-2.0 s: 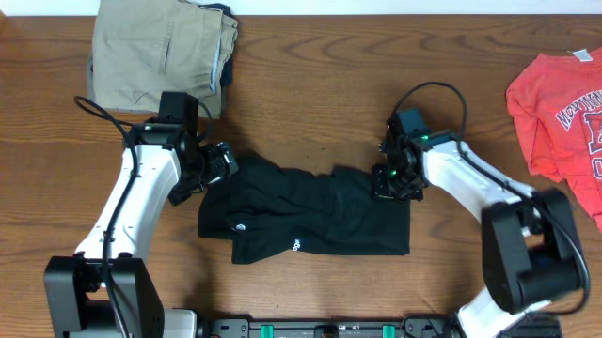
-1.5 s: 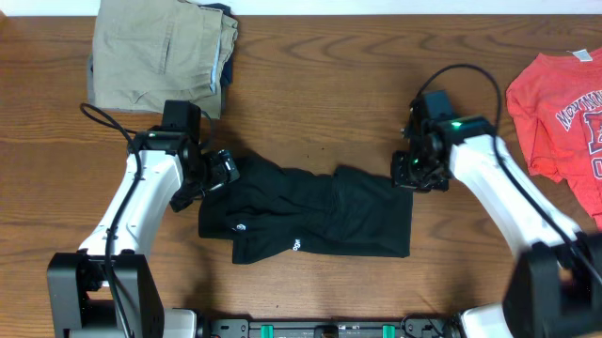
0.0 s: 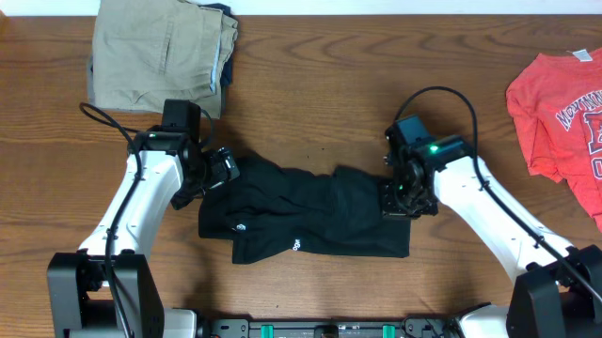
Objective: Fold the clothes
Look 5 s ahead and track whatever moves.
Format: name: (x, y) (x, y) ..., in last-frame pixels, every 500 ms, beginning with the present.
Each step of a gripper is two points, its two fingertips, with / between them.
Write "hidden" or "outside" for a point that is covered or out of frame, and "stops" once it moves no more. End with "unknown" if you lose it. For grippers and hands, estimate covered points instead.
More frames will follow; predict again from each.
robot's left gripper: (192, 195)/(231, 175) (192, 195)/(231, 175) (192, 195)/(231, 176) (175, 191)/(214, 170) (167, 191)/(199, 168) (195, 198)/(220, 177) (226, 204)/(248, 183) (242, 205)/(243, 204) (236, 201)/(236, 200) (215, 180)/(215, 179) (281, 184)/(282, 184)
robot's right gripper: (389, 215)/(391, 215) (397, 239)/(399, 239) (420, 239)/(420, 239) (421, 195)/(467, 207) (421, 188)/(466, 201) (416, 191)/(461, 202) (413, 190)/(457, 201) (412, 190)/(456, 202) (412, 192)/(456, 203) (404, 199)/(445, 211) (398, 200)/(438, 212)

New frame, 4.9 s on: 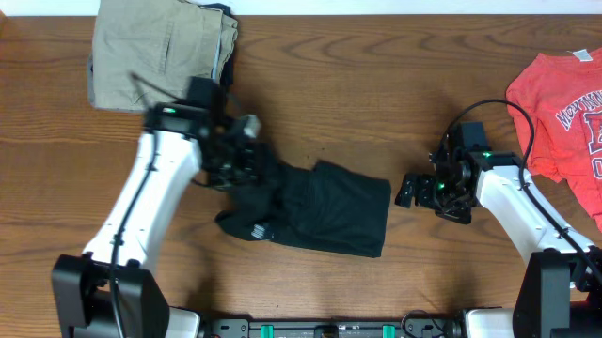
black polo shirt: (309, 206) (320, 205) (332, 205) (344, 205) (345, 210) (344, 212) stops
robot's left gripper: (263, 182)/(264, 182) (338, 201)/(339, 202) (368, 214)/(369, 214) (364, 205)/(388, 208) (359, 191)/(384, 194) (246, 184)/(278, 178) (243, 193)/(275, 188) (243, 193)/(275, 188) (244, 189)/(277, 184) stops
robot's right gripper: (398, 202)/(438, 214) (398, 199)/(437, 211) (398, 200)/(437, 212) (400, 205)/(440, 219) (424, 181)/(461, 199) (383, 181)/(420, 189) (368, 202)/(397, 208) (398, 214)/(398, 214) (434, 206)/(443, 208) (372, 209)/(405, 213) (355, 227)/(394, 226)

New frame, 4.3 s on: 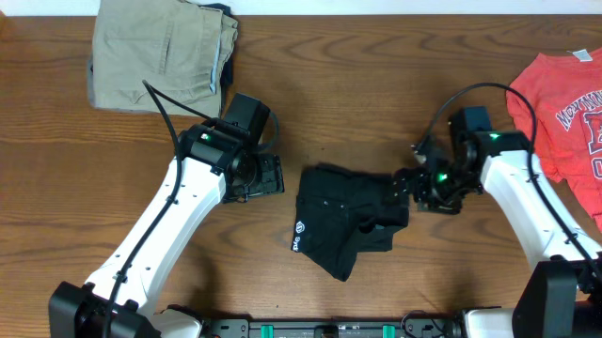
black polo shirt: (347, 216) (347, 216) (347, 216) (347, 216) (347, 218) (353, 221) (362, 224) stops
robot's right gripper: (385, 202)/(418, 208) (358, 220)/(395, 220) (358, 231)/(400, 232) (370, 225)/(416, 230) (371, 240)/(399, 244) (400, 243)/(400, 243) (419, 240)/(430, 242) (419, 188)/(450, 194) (399, 182)/(406, 182) (400, 195)/(405, 195) (421, 208)/(421, 208)

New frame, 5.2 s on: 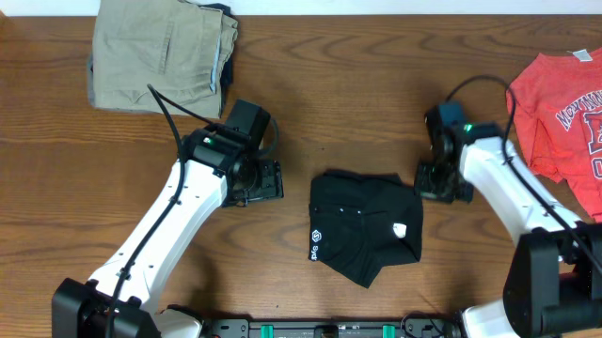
robot's left gripper: (244, 194)/(276, 189) (245, 195)/(277, 191) (245, 195)/(277, 191) (245, 195)/(277, 191) (251, 190)/(294, 185) (237, 182)/(277, 177) (275, 207)/(302, 203) (303, 224)/(325, 217) (312, 218)/(335, 212) (320, 216)/(346, 209) (324, 212)/(341, 207)
robot's right gripper: (435, 198)/(435, 198) (387, 203)/(387, 203) (391, 260)/(394, 260) (432, 247)/(432, 247) (451, 152)/(496, 172) (481, 150)/(525, 174) stops

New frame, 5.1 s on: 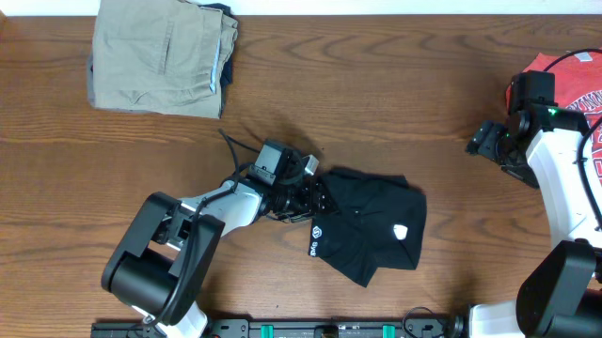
black polo shirt: (367, 223) (354, 210) (306, 150) (272, 106) (235, 54) (205, 39) (184, 36) (170, 36) (164, 37) (163, 37) (158, 38)
robot's left gripper: (325, 212)/(336, 209) (322, 210)/(324, 209) (282, 132)/(284, 132) (249, 88)/(251, 88) (215, 30)/(218, 30) (181, 13)/(184, 13) (140, 23)/(142, 22) (81, 44)/(116, 21) (90, 7)/(91, 7) (115, 21)/(115, 20) (106, 36)/(107, 36)

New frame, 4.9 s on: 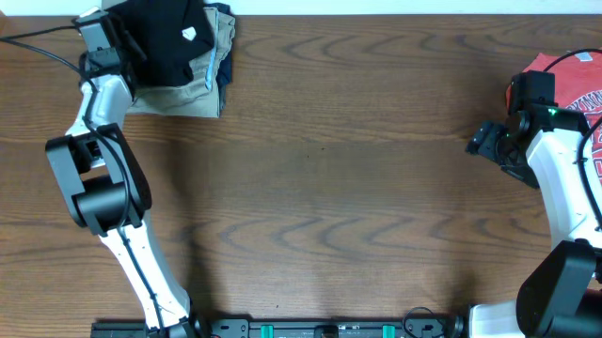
robot's left gripper: (113, 45)/(114, 45) outside (163, 61)/(164, 61) (151, 21)/(152, 20) outside (104, 31)/(105, 30) outside (126, 76)/(179, 55) (137, 175)/(196, 153) (133, 204)/(192, 178) (150, 197)/(206, 182)

